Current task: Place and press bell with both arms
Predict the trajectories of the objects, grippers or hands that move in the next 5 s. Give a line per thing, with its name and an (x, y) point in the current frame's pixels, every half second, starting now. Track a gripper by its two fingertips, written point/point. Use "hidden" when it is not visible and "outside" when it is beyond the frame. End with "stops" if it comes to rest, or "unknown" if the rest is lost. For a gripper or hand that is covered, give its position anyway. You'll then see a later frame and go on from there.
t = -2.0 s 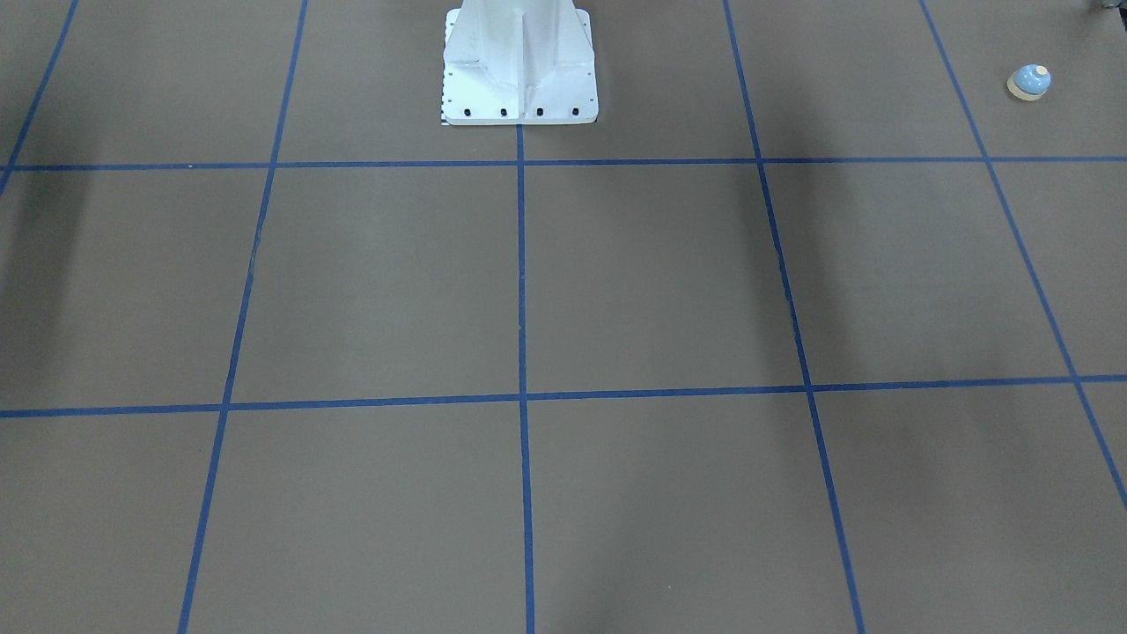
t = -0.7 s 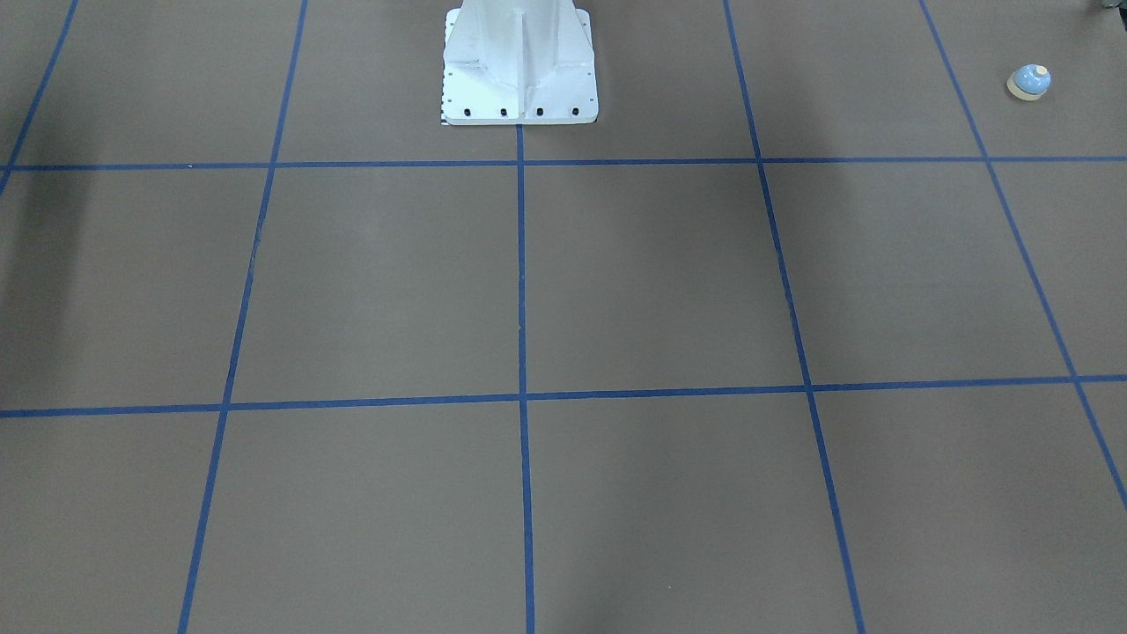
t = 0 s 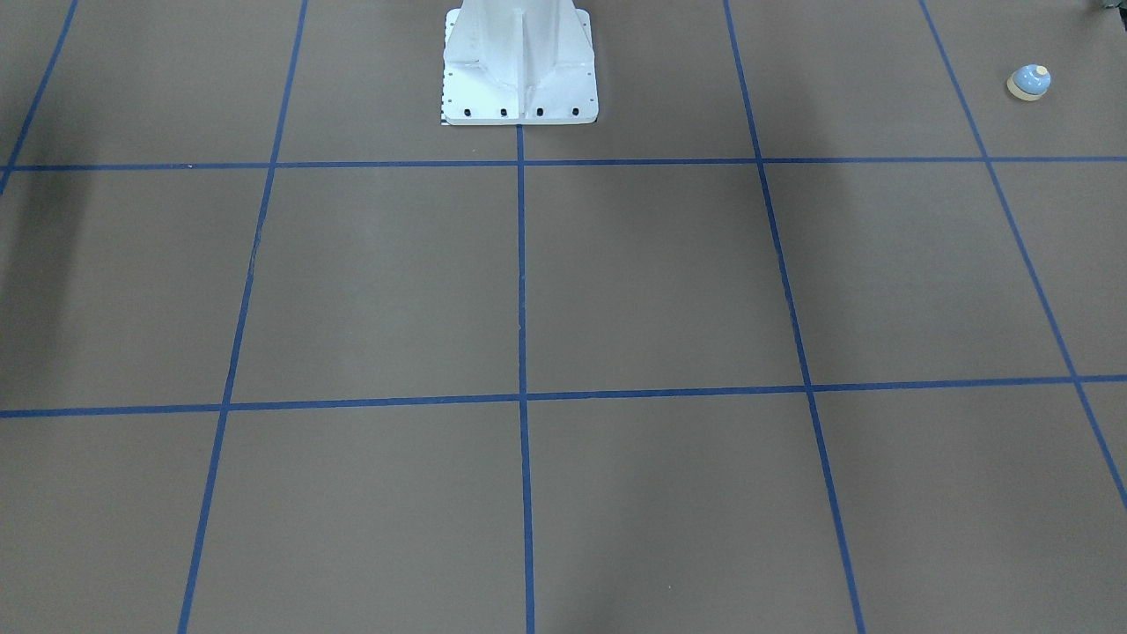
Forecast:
robot's left gripper: outside outside outside outside outside (1111, 46)/(1115, 100) (1098, 54)/(1109, 104) (1090, 66)/(1106, 112) (1084, 75)/(1105, 117) (1052, 71)/(1073, 112) (1038, 70)/(1059, 109)

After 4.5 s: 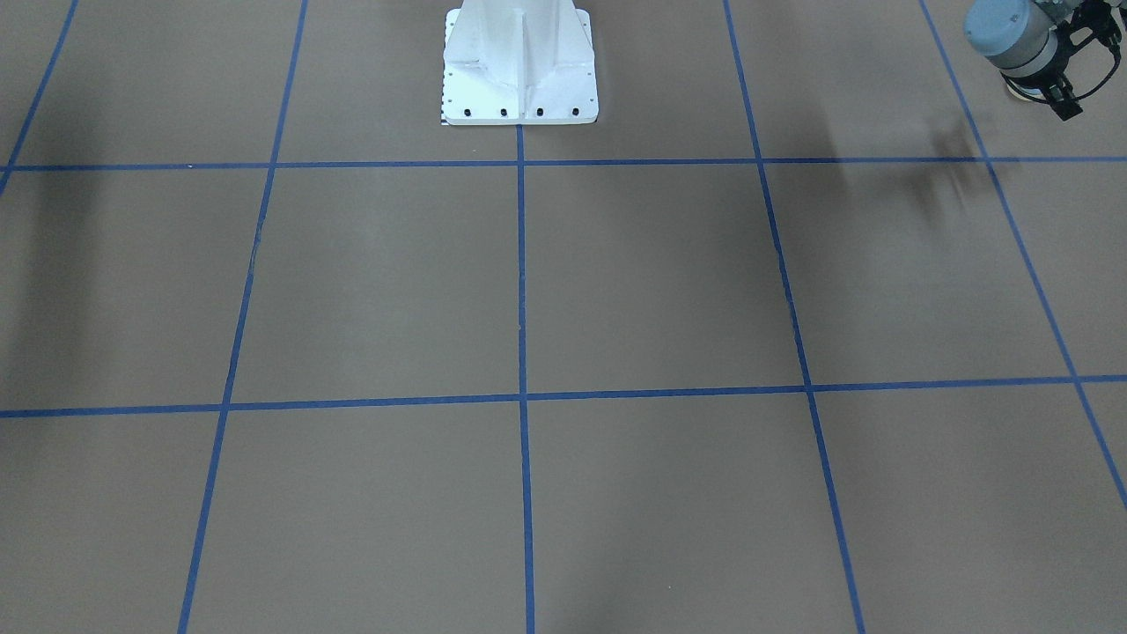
small blue bell: (1028, 81) (1028, 81) (1028, 81) (1028, 81) (1028, 81) (1028, 81) (1028, 79) (1028, 78) (1029, 70) (1031, 50) (1033, 30)
robot's left gripper: (1052, 71)/(1073, 112) (1038, 70)/(1059, 109) (1025, 70)/(1046, 108) (1019, 65)/(1041, 102) (1021, 65)/(1043, 102) (1018, 66)/(1039, 102) (1014, 63)/(1035, 99) (1025, 65)/(1047, 100) (1027, 65)/(1043, 90) (1035, 48)/(1050, 75) (1028, 23)/(1040, 52)

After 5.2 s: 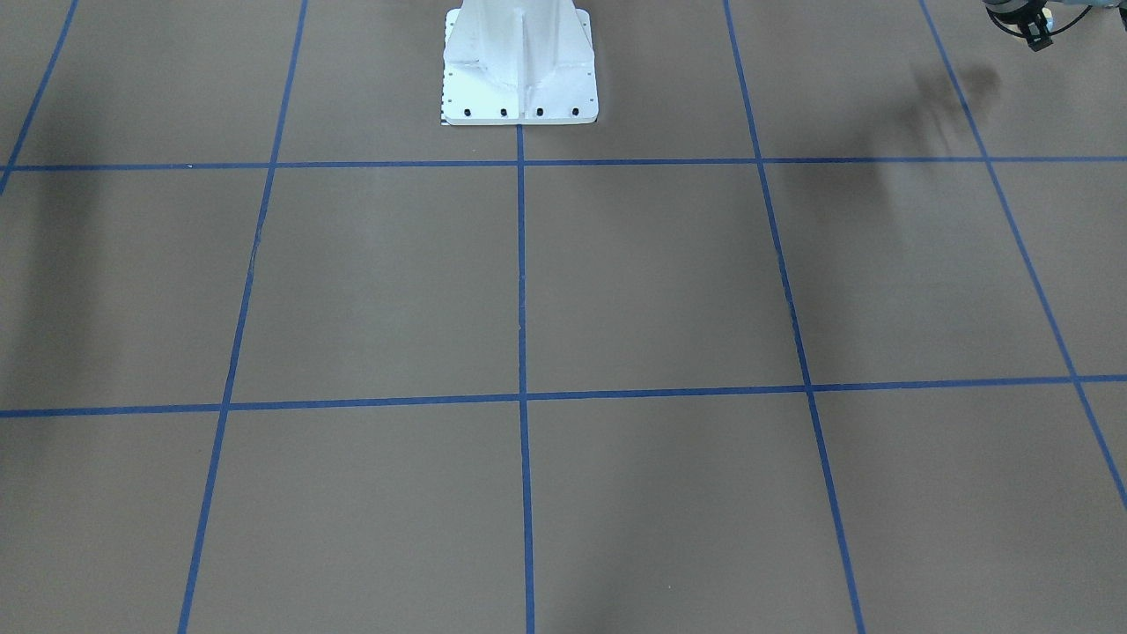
robot's left gripper: (1032, 14)/(1043, 44) outside/(1049, 21) outside/(1054, 2) outside outside outside outside outside outside outside outside

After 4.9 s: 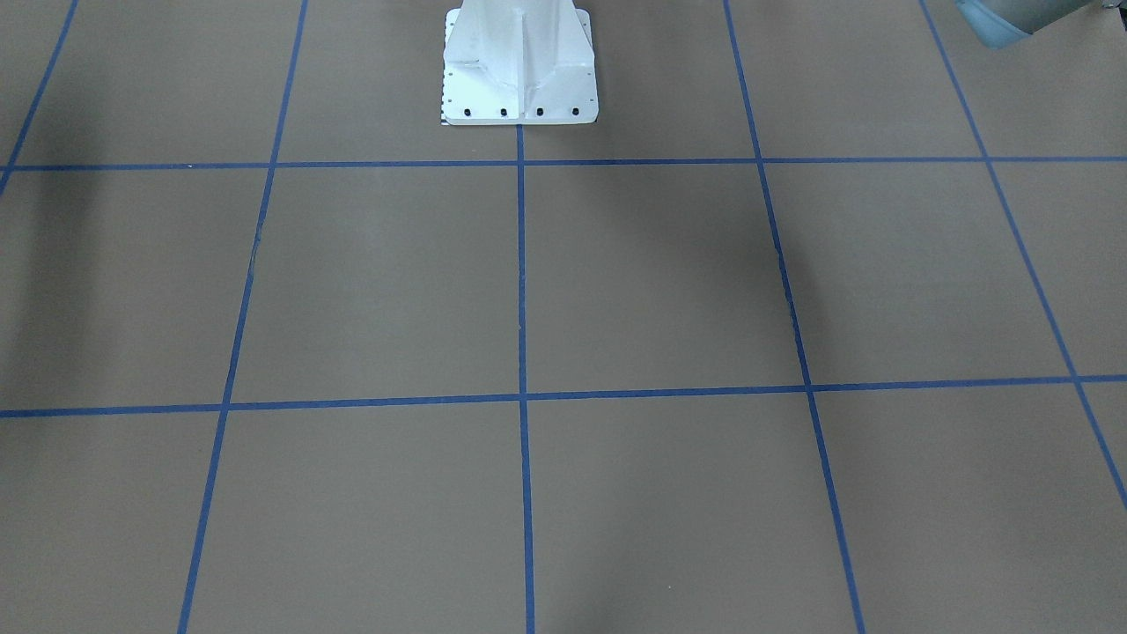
small blue bell: hidden hidden hidden hidden hidden (781, 42) (799, 85) (818, 131) (830, 177) (774, 229) (704, 273)
robot's left gripper: outside outside outside outside outside/(781, 23) (802, 38)/(767, 63) (822, 71)/(784, 95) (826, 132)/(783, 154) (861, 180)/(808, 198) (809, 235)/(753, 241) (732, 313)/(675, 306)

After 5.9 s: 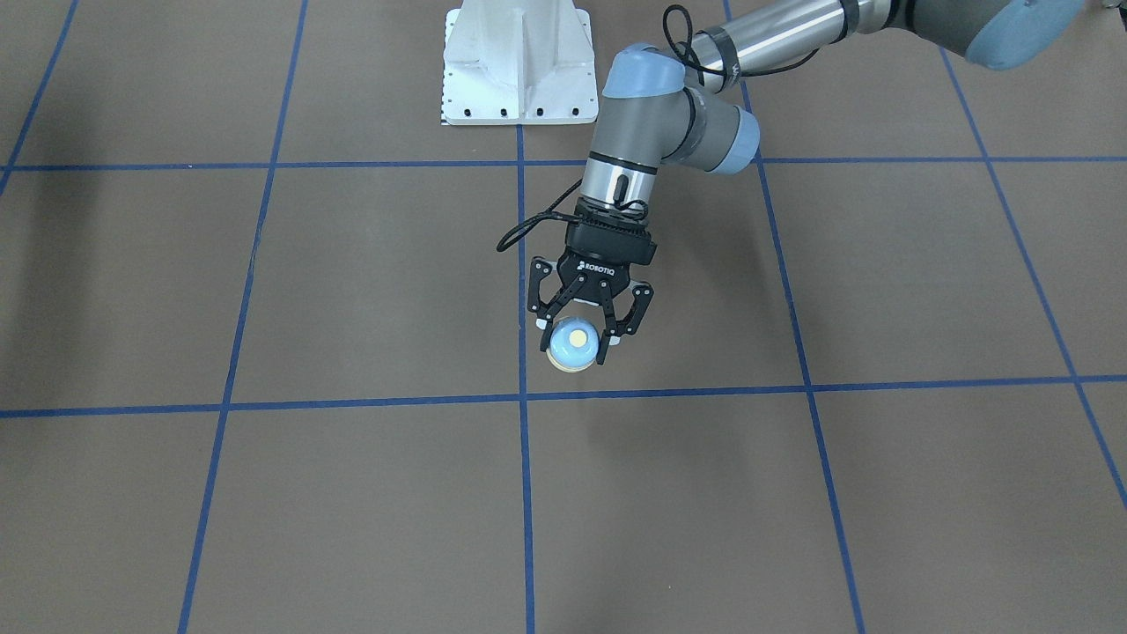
small blue bell: (572, 345) (541, 358) (527, 364) (521, 365) stops
robot's left gripper: (597, 361)/(547, 349) (561, 375)/(514, 365) (543, 379)/(499, 369) (544, 380)/(500, 370) (536, 373)/(476, 359) (548, 395)/(482, 379) (654, 443)/(580, 427) (858, 449)/(780, 433) (1037, 400)/(954, 382) (1125, 349)/(1039, 329) outside/(1069, 307)
robot's right gripper: outside outside outside outside outside outside outside (84, 297)/outside (311, 327)/(246, 329) (421, 349)/(418, 349) (483, 352)/(483, 352)

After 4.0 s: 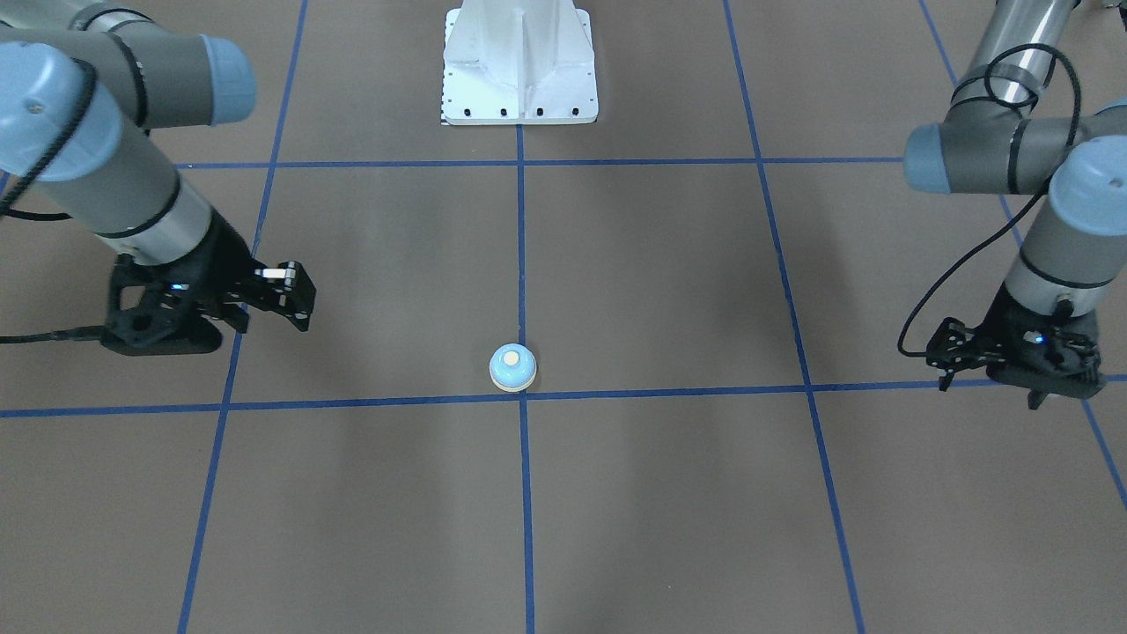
robot's left gripper: (1026, 406)/(943, 388) (1120, 352)/(1034, 333) outside/(1068, 308) outside/(1072, 306) outside/(1073, 306) outside/(1073, 306) outside/(1073, 306) outside/(1073, 306) outside/(1078, 298) outside outside
robot's right gripper: (297, 325)/(227, 327) (412, 348)/(408, 348) (480, 351)/(480, 351) (499, 361)/(499, 361) (511, 371)/(511, 371) (507, 370)/(507, 370) (503, 367)/(503, 367) (510, 366)/(510, 366) (494, 349)/(456, 350) (297, 332)/(210, 342) (149, 297)/(60, 311)

